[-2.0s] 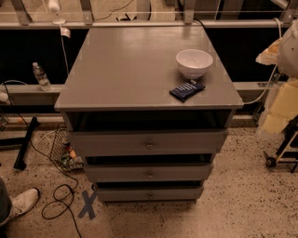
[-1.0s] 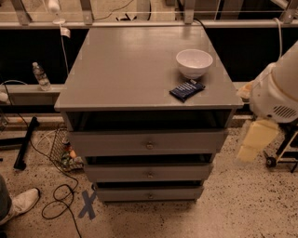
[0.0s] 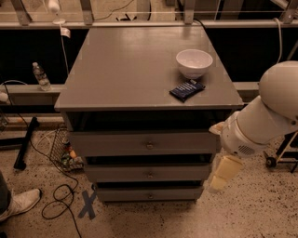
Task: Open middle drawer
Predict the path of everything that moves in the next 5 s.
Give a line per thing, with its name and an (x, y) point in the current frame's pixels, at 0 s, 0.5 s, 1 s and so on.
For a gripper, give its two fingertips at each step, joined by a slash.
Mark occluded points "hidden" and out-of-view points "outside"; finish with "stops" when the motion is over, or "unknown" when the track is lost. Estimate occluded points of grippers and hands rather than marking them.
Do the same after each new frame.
gripper: (210, 129)/(212, 190) (203, 145)/(206, 201) (195, 162)/(197, 213) (192, 164)/(196, 214) (186, 171)/(191, 217) (185, 173)/(188, 218) (183, 175)/(185, 218) (184, 171)/(185, 216) (187, 163)/(186, 208) (183, 156)/(183, 199) (182, 155)/(182, 196)

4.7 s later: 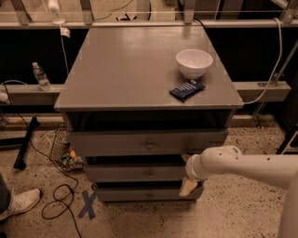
gray wooden drawer: (149, 167) (149, 167) (149, 167) (149, 167) (149, 167) (149, 167) (149, 167) (149, 169) (149, 170) (149, 172) (149, 174)
gripper: (182, 155)/(182, 195) (182, 155)/(182, 196) (181, 154)/(181, 196) (180, 154)/(179, 194) (178, 154)/(177, 192) (176, 155)/(174, 188) (173, 158)/(171, 179) (172, 160)/(170, 175) (173, 163)/(171, 178) (173, 165)/(172, 181) (175, 170)/(174, 185)

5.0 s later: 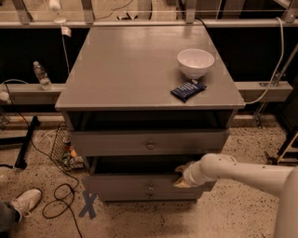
gray wooden drawer: (149, 174) (149, 177) (149, 179) (149, 179) (149, 182) (149, 183) (149, 185) (149, 185) (149, 186) (149, 187) (149, 189)
gripper: (175, 170)/(174, 185) (175, 175)/(174, 189) (176, 178)/(175, 193) (177, 179)/(176, 195) (178, 184)/(176, 199) (179, 188)/(178, 203) (180, 190)/(179, 206) (180, 191)/(179, 207) (180, 192)/(179, 208) (181, 195)/(180, 211) (182, 198)/(180, 214)

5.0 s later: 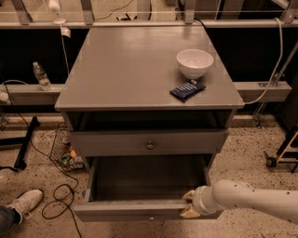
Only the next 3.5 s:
gripper: (182, 198)/(180, 214) (182, 199)/(181, 215) (183, 200)/(181, 217) (185, 199)/(181, 219) (187, 195)/(182, 219) (193, 186)/(186, 231) (199, 179)/(192, 228) (204, 174)/(196, 224)

